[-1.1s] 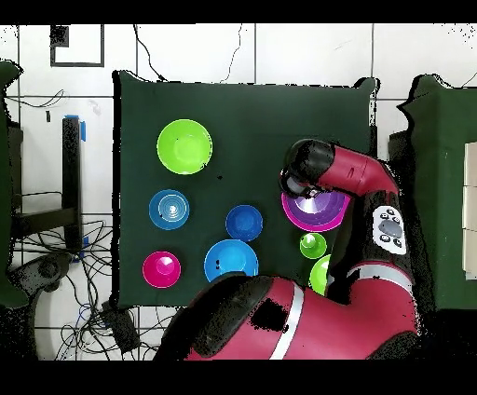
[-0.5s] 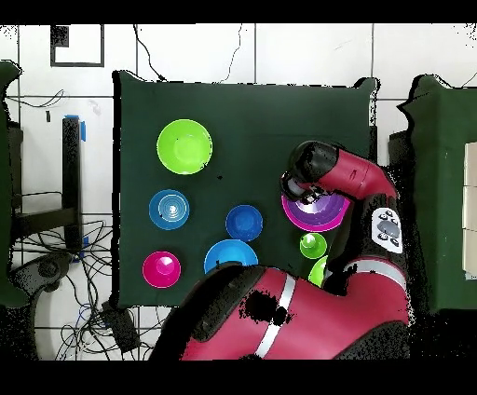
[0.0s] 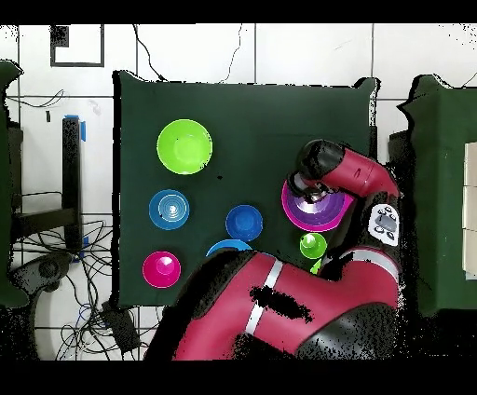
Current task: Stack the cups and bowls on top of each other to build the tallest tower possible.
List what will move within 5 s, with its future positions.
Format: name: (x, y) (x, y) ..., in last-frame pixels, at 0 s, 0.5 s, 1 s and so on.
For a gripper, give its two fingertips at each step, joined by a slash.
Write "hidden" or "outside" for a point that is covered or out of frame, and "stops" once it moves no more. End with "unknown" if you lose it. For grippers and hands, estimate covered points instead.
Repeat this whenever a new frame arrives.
robot gripper: (313, 198)/(304, 186) (315, 197)/(307, 183) (318, 196)/(311, 181) (318, 195)/(314, 178) (314, 192)/(310, 176) (310, 185)/(305, 171) (322, 181)/(316, 165) (338, 175)/(330, 158) (351, 169)/(342, 151) (354, 162)/(345, 144) (345, 159)/(337, 142)

